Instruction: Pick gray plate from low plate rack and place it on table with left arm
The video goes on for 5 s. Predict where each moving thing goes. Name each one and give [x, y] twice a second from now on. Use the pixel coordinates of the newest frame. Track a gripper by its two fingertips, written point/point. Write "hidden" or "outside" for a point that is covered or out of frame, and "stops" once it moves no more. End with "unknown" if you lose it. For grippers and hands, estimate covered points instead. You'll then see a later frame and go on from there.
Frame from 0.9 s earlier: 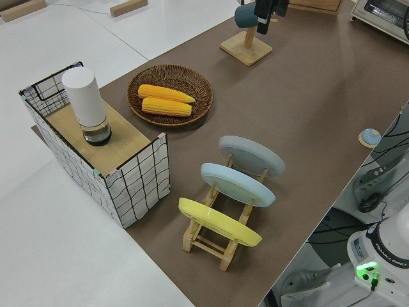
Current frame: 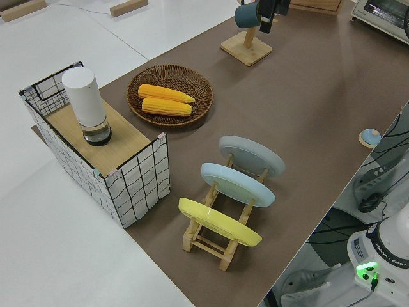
gray plate: [252, 157] [252, 157] [252, 157] [252, 157] [252, 157] [254, 149] [256, 142] [259, 133] [265, 118] [271, 102] [279, 104]
black robot gripper: [265, 32]/[282, 15] [256, 56]/[274, 43] [248, 81]/[265, 71] [243, 108]/[259, 100] [245, 141]/[261, 131] [249, 137]/[261, 129] [253, 133]/[261, 126] [257, 128]/[261, 123] [264, 118]/[267, 112] [270, 107]/[272, 102] [278, 110]/[280, 105]

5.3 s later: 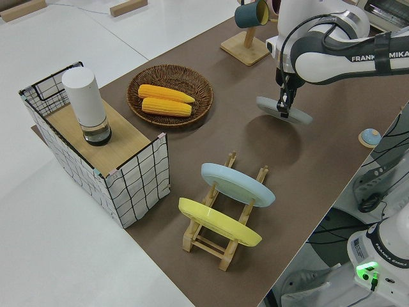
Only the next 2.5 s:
gray plate: [284, 111] [284, 117] [283, 120] stops
black robot gripper: [284, 117]/[286, 112] [284, 121]/[284, 116] [281, 115]/[280, 110] [274, 94]/[275, 88] [266, 72]/[269, 66] [269, 53]/[282, 39]

